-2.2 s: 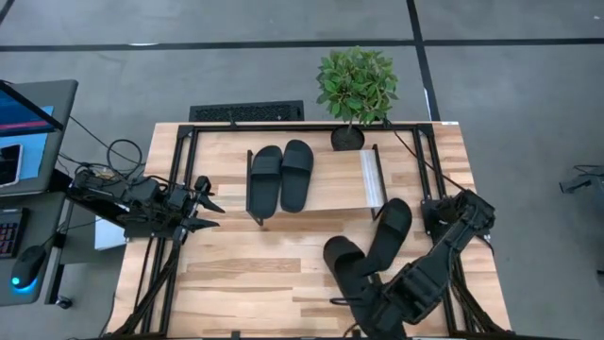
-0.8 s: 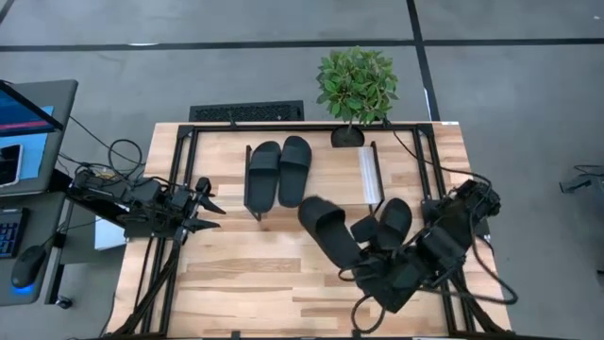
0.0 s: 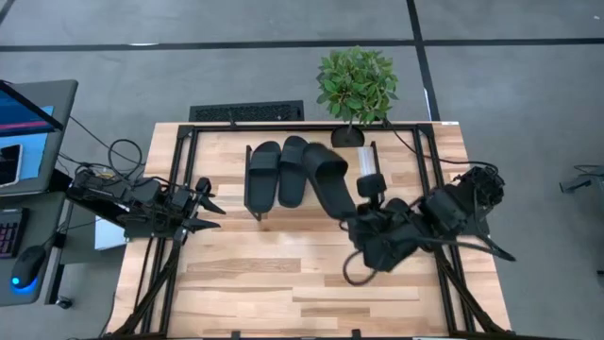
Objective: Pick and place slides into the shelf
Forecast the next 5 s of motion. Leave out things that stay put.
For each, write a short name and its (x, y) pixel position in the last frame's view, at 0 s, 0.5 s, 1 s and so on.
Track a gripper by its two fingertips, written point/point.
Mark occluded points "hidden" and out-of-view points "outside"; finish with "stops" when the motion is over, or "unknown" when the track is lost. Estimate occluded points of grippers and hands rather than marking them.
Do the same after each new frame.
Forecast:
black slide sandal: (329, 180) (333, 169) (341, 162) (343, 161) (340, 163) (336, 165) (335, 166) (333, 167) (330, 168) (329, 170) (328, 173)
robot's right gripper: (346, 216)/(346, 216) (341, 198)/(341, 198) (343, 187)/(343, 187) (344, 186)/(344, 186) (339, 189)/(339, 189) (338, 188)/(338, 188) (338, 187)/(338, 187) (335, 191)/(335, 191) (331, 195)/(331, 195) (326, 204)/(326, 204) (319, 207)/(319, 207)

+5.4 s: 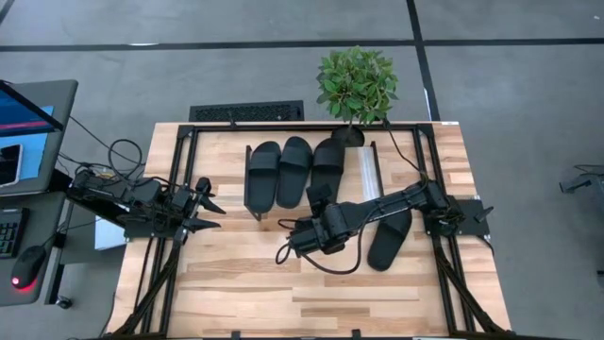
black slide sandal: (390, 234) (390, 234) (390, 234) (390, 234) (390, 234) (390, 234) (390, 234) (390, 234) (393, 235) (398, 243) (402, 261)
robot's right gripper: (321, 213)/(320, 210) (321, 214)/(318, 203) (319, 212)/(316, 201) (352, 191)/(355, 180) (397, 211)/(400, 202) (403, 231)/(410, 219) (395, 239)/(402, 226) (393, 237)/(400, 223) (398, 230)/(406, 218) (408, 229)/(408, 228) (409, 246)/(409, 246)

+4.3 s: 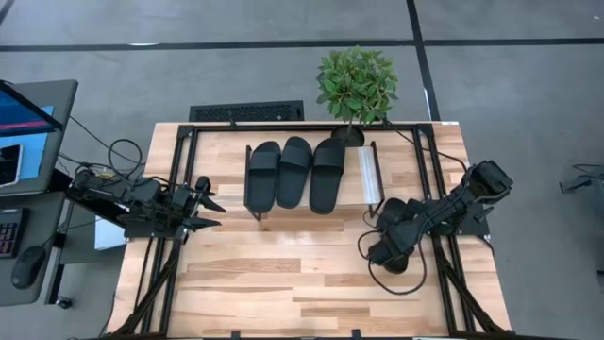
black slide sandal: (395, 235) (402, 254) (398, 269) (380, 246) (368, 204) (363, 169) (363, 162) (363, 162) (362, 164) stops
robot's right gripper: (405, 227)/(406, 226) (411, 236)/(411, 235) (404, 253)/(404, 252) (387, 229)/(387, 229) (374, 184)/(374, 184) (376, 156)/(376, 156) (378, 147)/(379, 147) (377, 153)/(377, 153) (377, 156)/(377, 156) (373, 159)/(373, 159) (372, 158)/(372, 158)

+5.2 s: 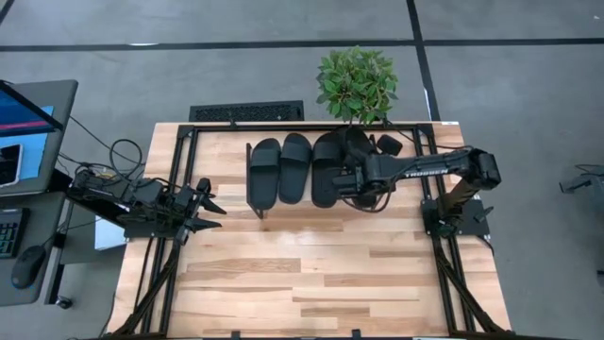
black slide sandal: (327, 170) (327, 169) (328, 169) (328, 168) (327, 168) (327, 168) (324, 171) (321, 173) (320, 175) stops
black slide sandal: (360, 168) (360, 168) (360, 167) (360, 167) (360, 167) (360, 167) (358, 171) (356, 173) (355, 175) stops
wooden shelf with black frame: (316, 175) (317, 174) (317, 174) (318, 174) (316, 174) (316, 174) (313, 176) (310, 178) (309, 179) stops
robot's right gripper: (371, 159)/(371, 159) (370, 159)/(370, 159) (367, 162)/(367, 162) (365, 166)/(365, 166) (362, 167)/(362, 167) (363, 168)/(364, 166) (362, 170)/(365, 160) (358, 175)/(362, 160) stops

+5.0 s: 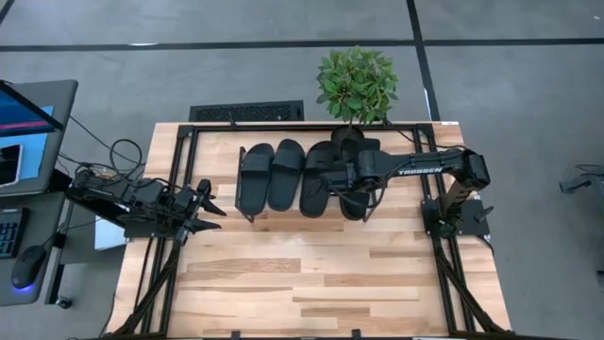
robot's right gripper: (358, 179)/(362, 160) (360, 180)/(364, 159) (364, 185)/(367, 164) (364, 169)/(377, 151) (361, 162)/(367, 150) (350, 140)/(356, 133) (348, 114)/(354, 107) (412, 124)/(418, 121) (390, 121)/(394, 117) (373, 116)/(374, 116) (361, 141)/(361, 141)

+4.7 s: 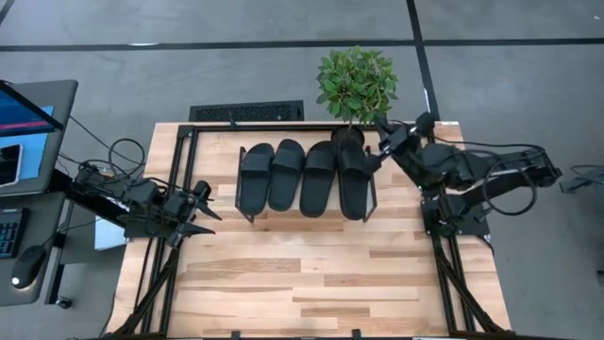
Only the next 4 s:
black slide sandal: (318, 178) (318, 178) (318, 178) (316, 178) (322, 175) (334, 171) (330, 172) (325, 176) (323, 177)
black slide sandal: (354, 179) (354, 179) (354, 179) (352, 179) (357, 176) (368, 171) (365, 174) (360, 179) (359, 181)
black slide sandal: (256, 179) (256, 179) (256, 179) (253, 179) (260, 176) (273, 171) (268, 172) (262, 173) (262, 173)
black slide sandal: (286, 175) (286, 175) (286, 175) (284, 174) (290, 171) (302, 167) (298, 168) (293, 170) (293, 170)
wooden shelf with black frame: (306, 182) (306, 182) (306, 182) (303, 182) (310, 179) (323, 175) (318, 176) (311, 178) (311, 179)
robot's right gripper: (375, 119)/(375, 119) (359, 156)/(359, 156) (357, 154)/(357, 154) (346, 166)/(346, 166) (351, 168)/(351, 168) (369, 157)/(369, 157) (366, 156)/(366, 156) (361, 163)/(361, 163) (367, 150)/(367, 150)

